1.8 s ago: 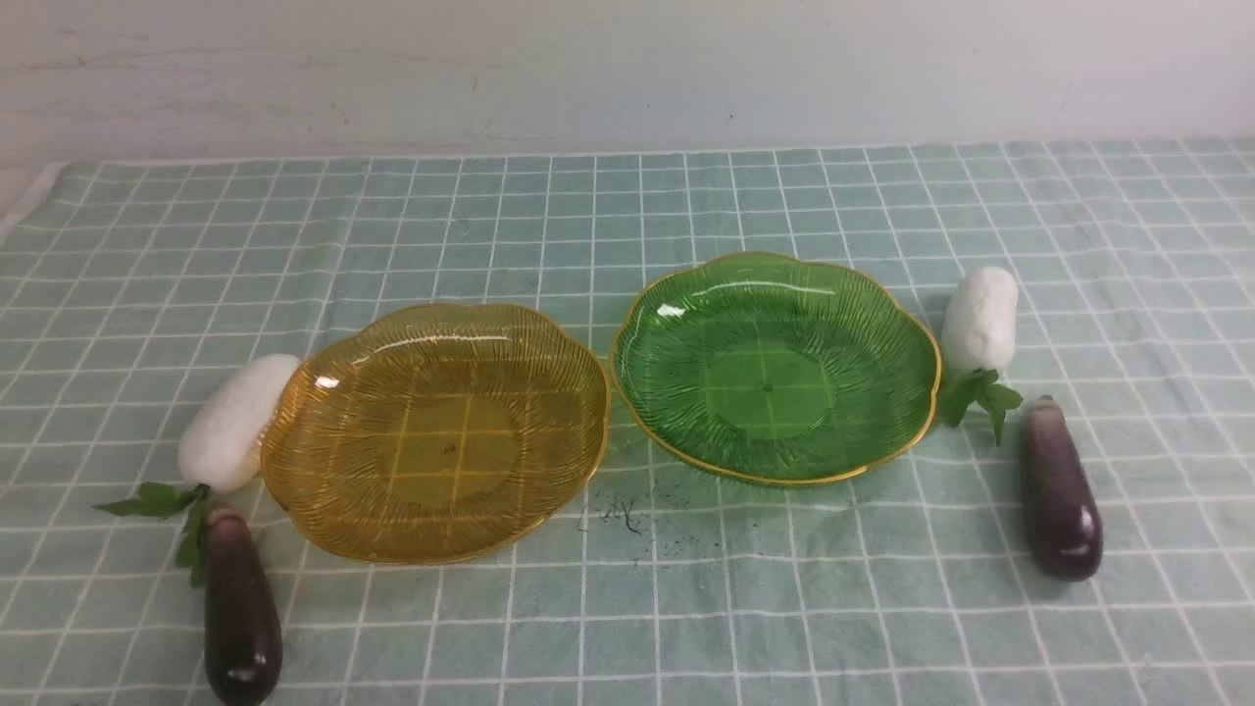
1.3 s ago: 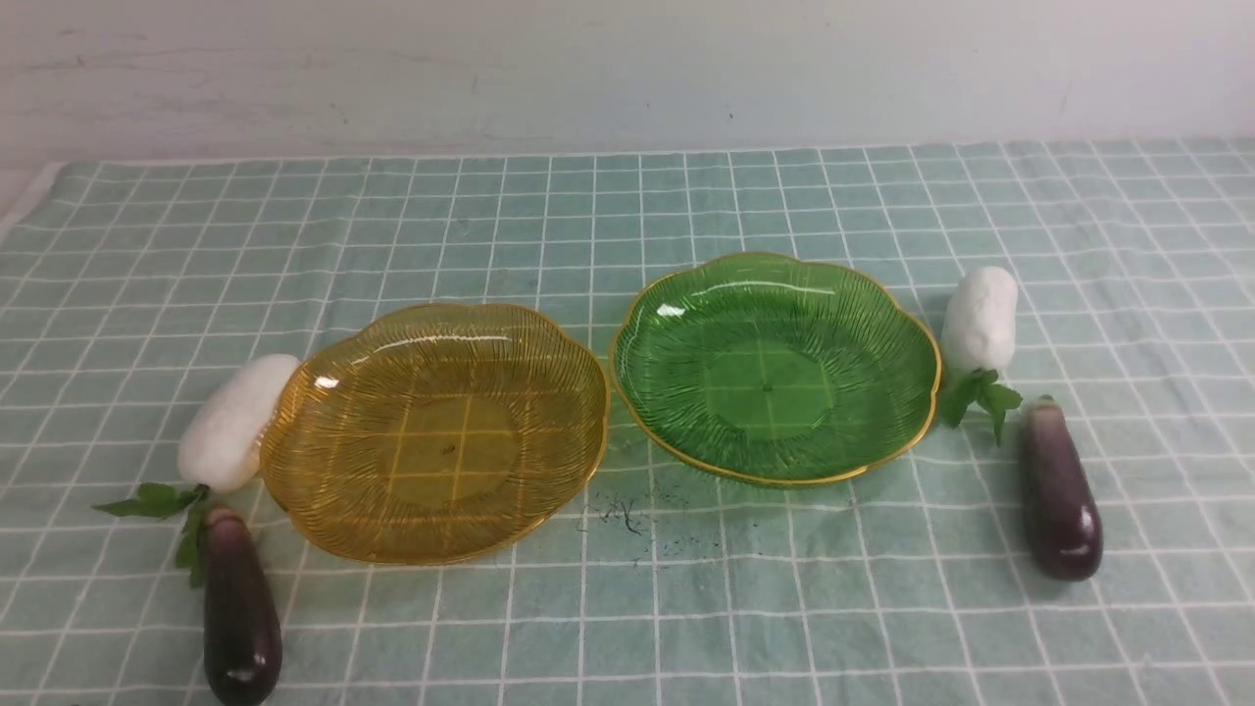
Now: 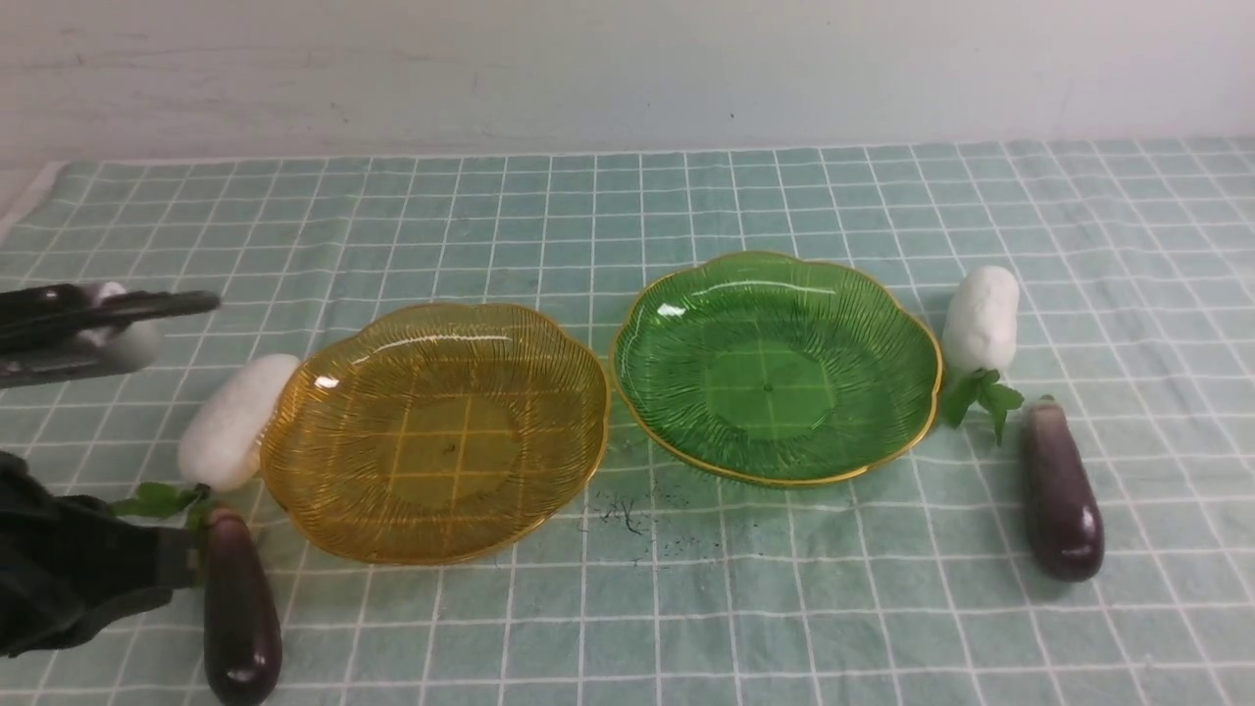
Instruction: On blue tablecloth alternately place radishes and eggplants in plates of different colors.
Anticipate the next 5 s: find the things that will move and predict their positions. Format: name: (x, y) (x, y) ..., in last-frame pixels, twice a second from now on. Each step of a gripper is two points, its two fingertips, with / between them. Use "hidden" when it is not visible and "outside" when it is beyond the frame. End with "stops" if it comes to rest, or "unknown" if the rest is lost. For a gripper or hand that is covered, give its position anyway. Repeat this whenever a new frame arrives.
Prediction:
dark purple eggplant: (241, 610) (241, 610) (241, 610) (195, 611) (253, 477) (365, 375) (429, 423) (476, 425) (484, 426) (494, 424) (502, 424)
dark purple eggplant: (1059, 492) (1059, 492) (1059, 492) (1059, 492) (1059, 492) (1059, 492) (1059, 492) (902, 357) (551, 333) (394, 412) (395, 448)
robot's left gripper: (156, 577)/(156, 577) (217, 599)/(229, 597) (192, 623)/(297, 597) (192, 675)/(254, 662) (186, 486)/(252, 480) (365, 396)/(416, 399) (347, 408)/(430, 420) (257, 270)/(258, 270) (201, 273)/(201, 273) (180, 323)/(180, 323) (75, 329)/(79, 328)
robot's right gripper: outside outside outside outside outside (1147, 419)/(1177, 424) (1011, 482)/(1104, 498) (969, 368)/(1021, 382) (514, 340)/(560, 345) (371, 377)/(433, 383) (614, 238)/(650, 238)

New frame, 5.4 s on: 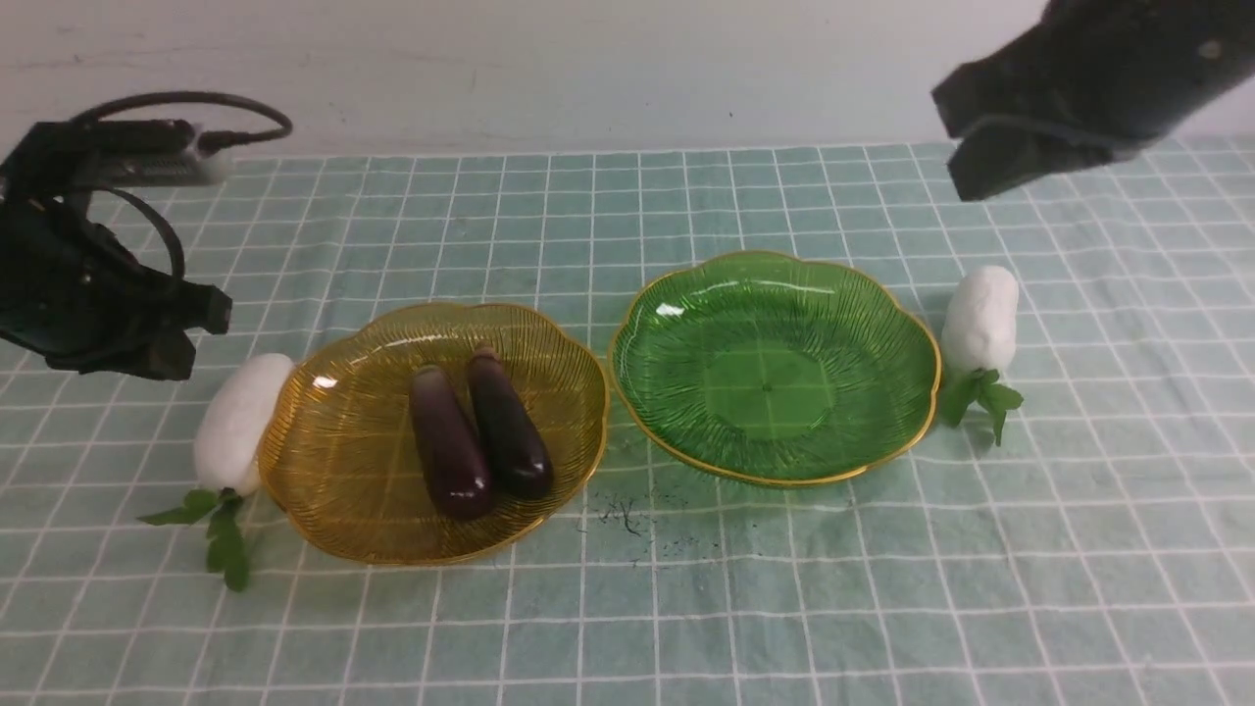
dark purple eggplant: (508, 426) (501, 425) (498, 424) (488, 431) stops
dark purple eggplant: (449, 443) (443, 443) (439, 443) (424, 449) (412, 453) stops
white radish with green leaves: (235, 435) (235, 435) (235, 435) (228, 434) (224, 433) (223, 433) (222, 430) (219, 427) (315, 410) (573, 372) (732, 360)
robot's left gripper: (167, 356)/(176, 356) (164, 389)/(247, 394) (185, 416)/(268, 420) (195, 412)/(263, 415) (183, 377)/(248, 383) (197, 390)/(261, 390) (204, 395)/(265, 395) (205, 399)/(260, 399) (146, 316)/(206, 319) (556, 249)/(609, 256) (727, 318)/(777, 322)
robot's right gripper: (955, 174)/(955, 174) (1056, 237)/(1056, 237) (1056, 237)/(1056, 237) (1057, 237)/(1057, 237) (1057, 237)/(1057, 237) (1056, 237)/(1056, 237) (1056, 237)/(1056, 237) (1056, 237)/(1056, 237) (1055, 237)/(1055, 237) (1181, 193)/(1181, 193) outside

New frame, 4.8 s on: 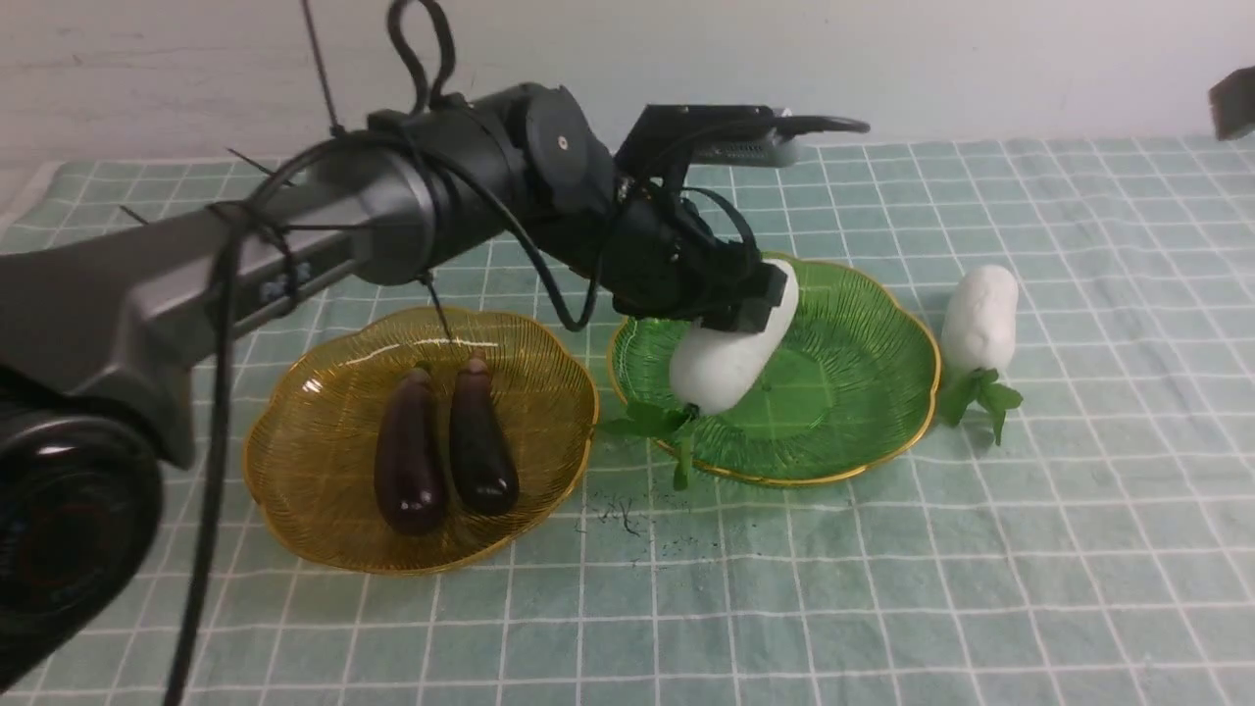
white radish with green leaves: (728, 349) (739, 377) (731, 373) stops
white radish with green leaves: (980, 337) (980, 337) (980, 337) (993, 326) (1014, 294) (865, 355) (821, 365) stops
robot's left gripper: (713, 310)/(764, 318) (707, 314)/(770, 321) (585, 150)/(590, 151) (305, 219)/(305, 219) (125, 420)/(125, 420) (65, 498)/(65, 498) (47, 523)/(47, 523) (57, 450)/(57, 450) (87, 368)/(87, 368) (42, 454)/(42, 454) (29, 447)/(29, 447)
robot's right gripper: outside (1205, 267)/(1213, 268) (1019, 240)/(1110, 264) (953, 305)/(1003, 328) (984, 175)/(1038, 201) (819, 270)/(877, 291) (879, 220)/(954, 229) outside outside outside outside

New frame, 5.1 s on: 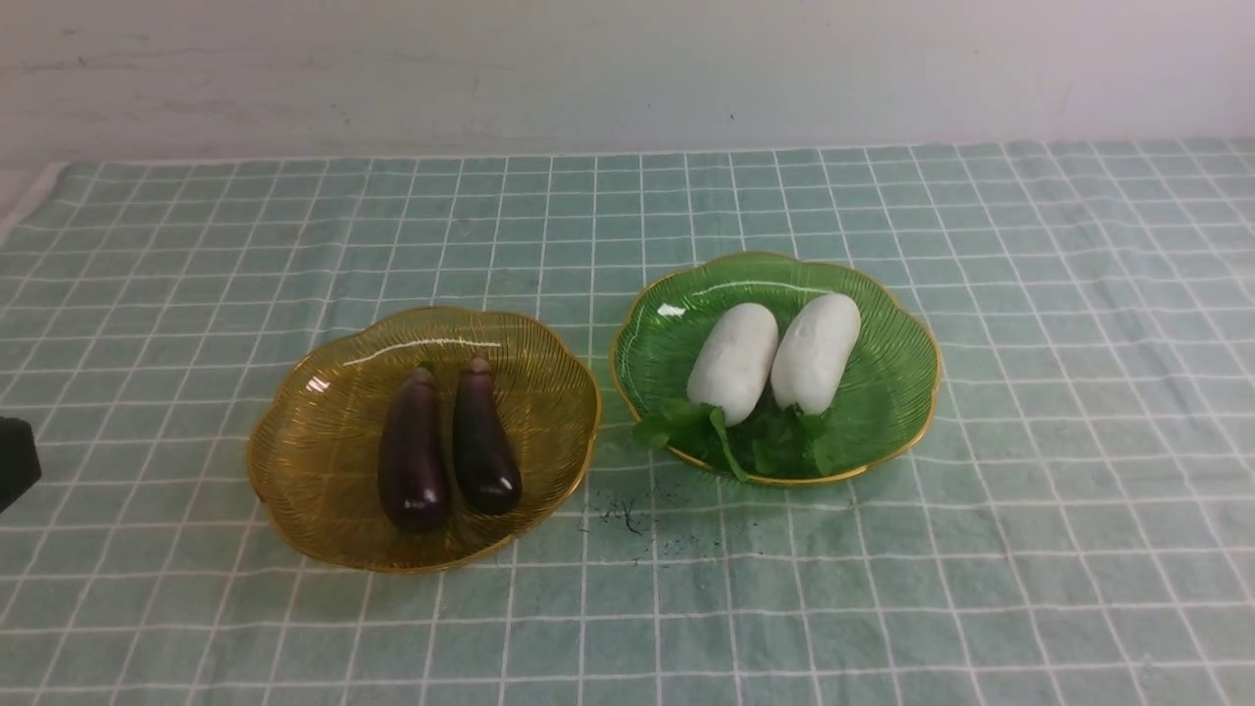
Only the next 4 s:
robot's left gripper: (22, 444)/(22, 444) (45, 653)/(45, 653) outside stops

